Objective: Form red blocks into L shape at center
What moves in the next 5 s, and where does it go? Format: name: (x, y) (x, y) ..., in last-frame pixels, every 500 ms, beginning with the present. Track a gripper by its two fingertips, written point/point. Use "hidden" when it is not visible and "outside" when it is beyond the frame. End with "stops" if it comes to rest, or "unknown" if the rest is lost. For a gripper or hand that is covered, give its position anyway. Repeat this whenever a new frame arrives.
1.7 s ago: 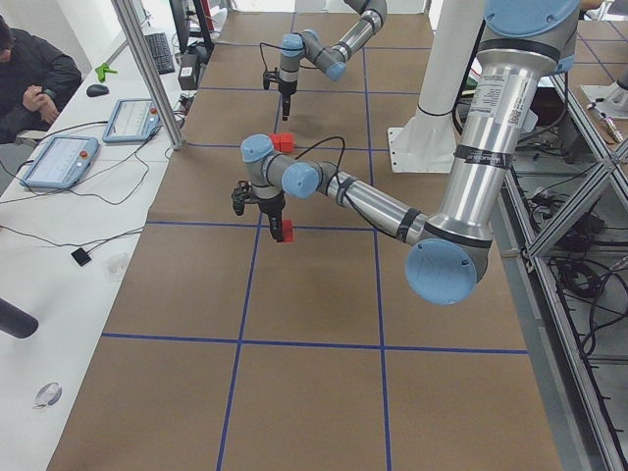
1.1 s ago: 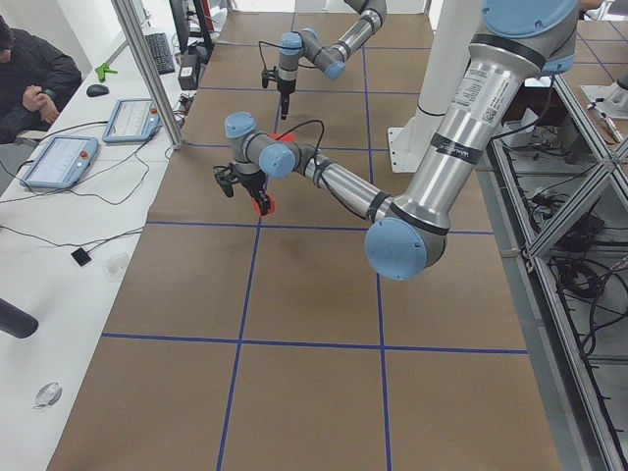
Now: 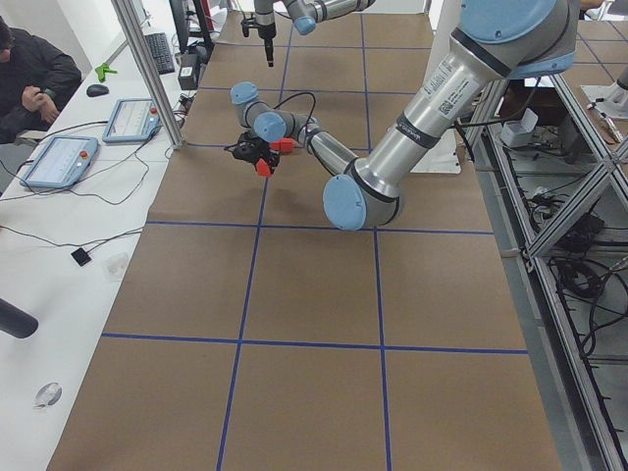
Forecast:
red block: (264, 168) (262, 158) (260, 155) (261, 154) (263, 152) (265, 150) (266, 152) stops
robot's left gripper: (272, 173)/(259, 171) (270, 162)/(258, 160) (268, 160)/(255, 159) (272, 158)/(259, 157) (274, 155)/(261, 154) (273, 154)/(260, 152) (275, 154)/(262, 153) stops
robot's right gripper: (272, 66)/(271, 54) (271, 42)/(269, 32) (272, 38)/(270, 29) stops

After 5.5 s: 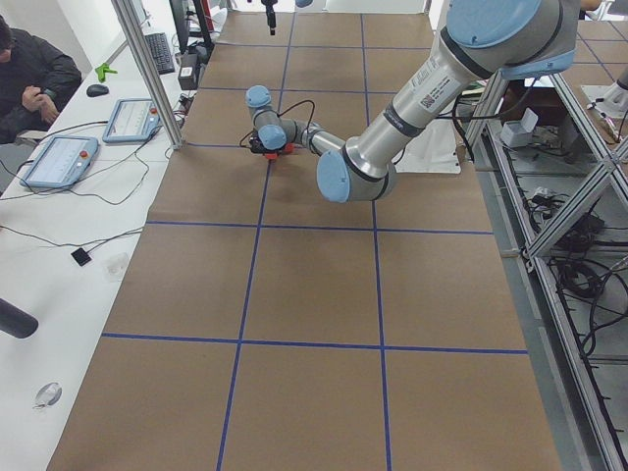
robot's left gripper: (278, 155)/(265, 154) (279, 154)/(266, 154) (279, 154)/(267, 153) (280, 154)/(268, 154) (280, 155)/(268, 155) (280, 155)/(268, 154) (280, 155)/(267, 154) (279, 154)/(265, 154) (282, 153)/(261, 152) (283, 150)/(261, 150) (277, 145)/(255, 146)

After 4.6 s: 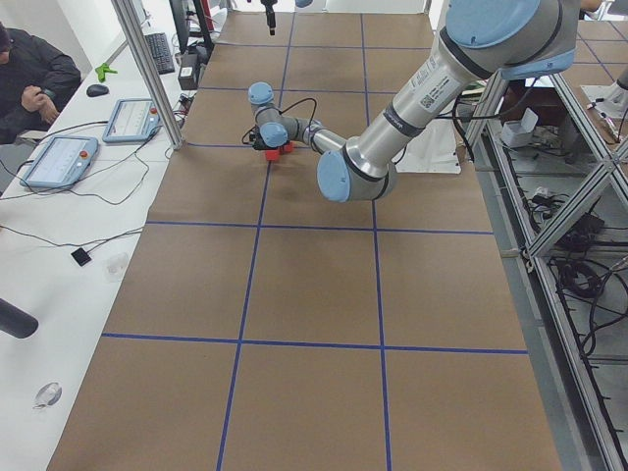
robot's left gripper: (282, 149)/(261, 149) (276, 146)/(253, 147) (276, 179)/(253, 171) (269, 247)/(256, 224) (261, 309)/(262, 278) (268, 343)/(274, 309) (265, 343)/(272, 308) (272, 335)/(278, 301) (277, 336)/(287, 302) (287, 354)/(299, 319) (285, 352)/(295, 317)
robot's right gripper: (273, 34)/(270, 25) (272, 34)/(269, 25) (274, 33)/(271, 23) (279, 33)/(277, 23) (283, 29)/(282, 20) (285, 23)/(284, 14) (292, 13)/(291, 4) (296, 9)/(296, 1) (303, 8)/(303, 1) (311, 8)/(312, 2) (313, 9)/(314, 3)

